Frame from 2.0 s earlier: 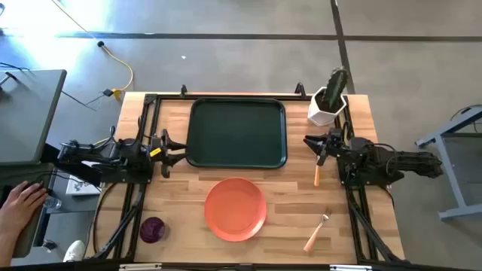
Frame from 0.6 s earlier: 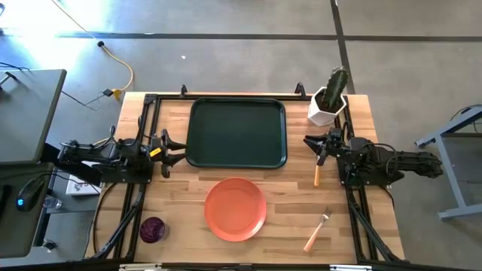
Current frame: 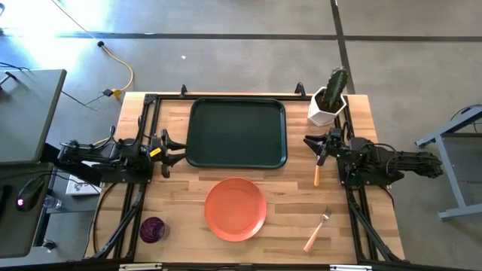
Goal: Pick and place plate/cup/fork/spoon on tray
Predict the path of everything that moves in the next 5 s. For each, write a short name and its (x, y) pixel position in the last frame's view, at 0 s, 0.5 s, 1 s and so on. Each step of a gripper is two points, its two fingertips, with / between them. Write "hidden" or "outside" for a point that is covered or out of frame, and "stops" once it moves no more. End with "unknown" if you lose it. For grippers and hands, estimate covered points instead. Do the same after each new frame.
robot's left gripper: (189, 146)/(189, 153) (189, 146)/(189, 153) (189, 146)/(189, 153) (189, 146)/(189, 153) (190, 152)/(190, 159) (190, 152)/(190, 159) (188, 146)/(188, 153) (186, 142)/(186, 149) (186, 135)/(187, 140) (191, 137)/(191, 138) (185, 140)/(185, 140)
robot's right gripper: (304, 140)/(305, 137) (304, 140)/(305, 137) (304, 140)/(305, 137) (304, 140)/(305, 137) (305, 137)/(307, 134) (308, 131)/(310, 129) (311, 127)/(315, 124) (318, 121)/(325, 119) (304, 131)/(309, 128) (314, 140)/(317, 139) (320, 145)/(324, 145)

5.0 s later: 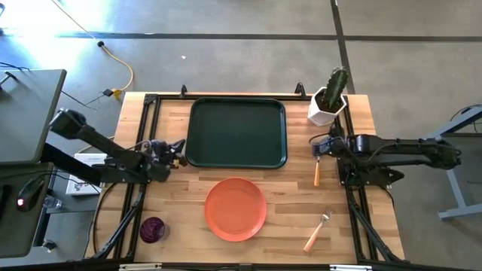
robot's left gripper: (185, 140)/(185, 140) (193, 143)/(193, 143) (203, 159)/(203, 159) (188, 193)/(189, 197) (191, 185)/(192, 192) (176, 186)/(177, 193) (163, 194)/(165, 203) (156, 209)/(157, 220) (156, 211)/(158, 221) (162, 208)/(163, 214) (164, 210)/(165, 216)
robot's right gripper: (320, 145)/(324, 145) (321, 140)/(325, 139) (305, 144)/(308, 142) (297, 143)/(299, 141) (293, 147)/(295, 145) (291, 148)/(294, 146) (293, 149)/(296, 147) (293, 149)/(296, 147) (294, 149)/(296, 147) (290, 152)/(293, 150) (290, 152)/(293, 150)

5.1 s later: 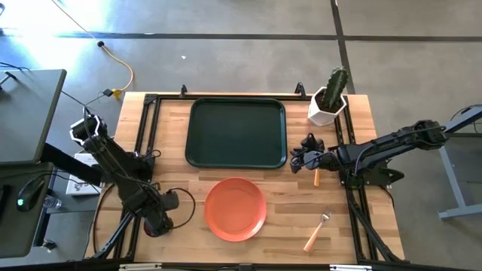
purple cup: (154, 225) (165, 215) (179, 201) (199, 165) (207, 124) (205, 107) (212, 112) (207, 119) stops
robot's left gripper: (163, 210)/(164, 216) (171, 204)/(171, 205) (179, 192)/(179, 192) (194, 153)/(195, 154) (202, 116)/(202, 116) (199, 96)/(199, 96) (203, 106)/(203, 106) (199, 112)/(200, 112) (196, 106)/(200, 110) (197, 107)/(201, 110) (196, 97)/(200, 102)

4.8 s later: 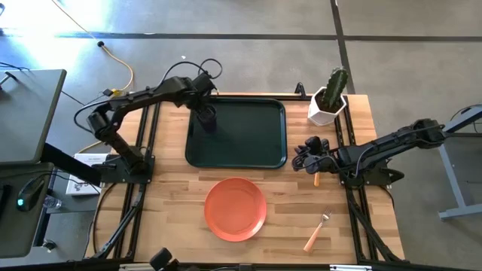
robot's left gripper: (197, 102)/(201, 107) (213, 103)/(217, 108) (238, 136)/(240, 144) (250, 137)/(252, 144) (251, 131)/(253, 137) (248, 120)/(251, 126) (251, 116)/(254, 122) (255, 113)/(258, 120) (254, 109)/(257, 115) (255, 111)/(258, 117) (263, 123)/(264, 130)
robot's right gripper: (295, 149)/(297, 147) (287, 153)/(290, 150) (288, 155)/(290, 152) stops

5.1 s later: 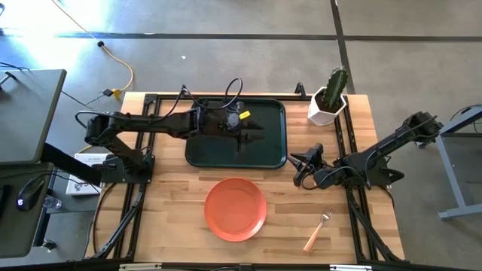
robot's left gripper: (263, 127)/(264, 134) (264, 136)/(265, 143) (262, 135)/(263, 142) (244, 156)/(246, 163) (236, 166)/(237, 173) (232, 192)/(232, 199) (226, 176)/(227, 184) (226, 172)/(228, 180) (229, 177)/(230, 182) (231, 181)/(231, 182) (231, 182)/(232, 185)

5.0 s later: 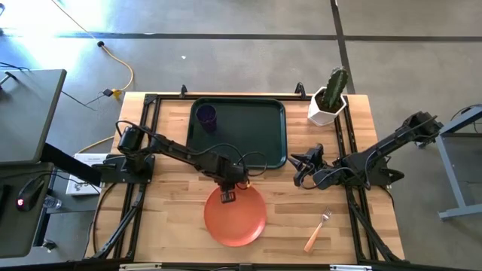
orange plate: (235, 215) (246, 197) (252, 145) (249, 134) stops
robot's left gripper: (231, 182)/(232, 185) (238, 176)/(238, 177) (234, 118)/(234, 118) (231, 115)/(231, 115) (227, 112)/(228, 113) (227, 111)/(230, 113) (240, 106)/(242, 109) (258, 119)/(260, 123) (253, 136)/(255, 139) (251, 150)/(252, 154) (254, 156)/(255, 160)
robot's right gripper: (288, 159)/(290, 156) (288, 159)/(290, 156) (288, 159)/(290, 156) (289, 159)/(291, 156) (289, 159)/(291, 156) (289, 159)/(291, 156) (290, 157)/(293, 154) (291, 159)/(294, 156) (293, 158)/(296, 156) (304, 154)/(308, 151) (309, 157)/(315, 152)

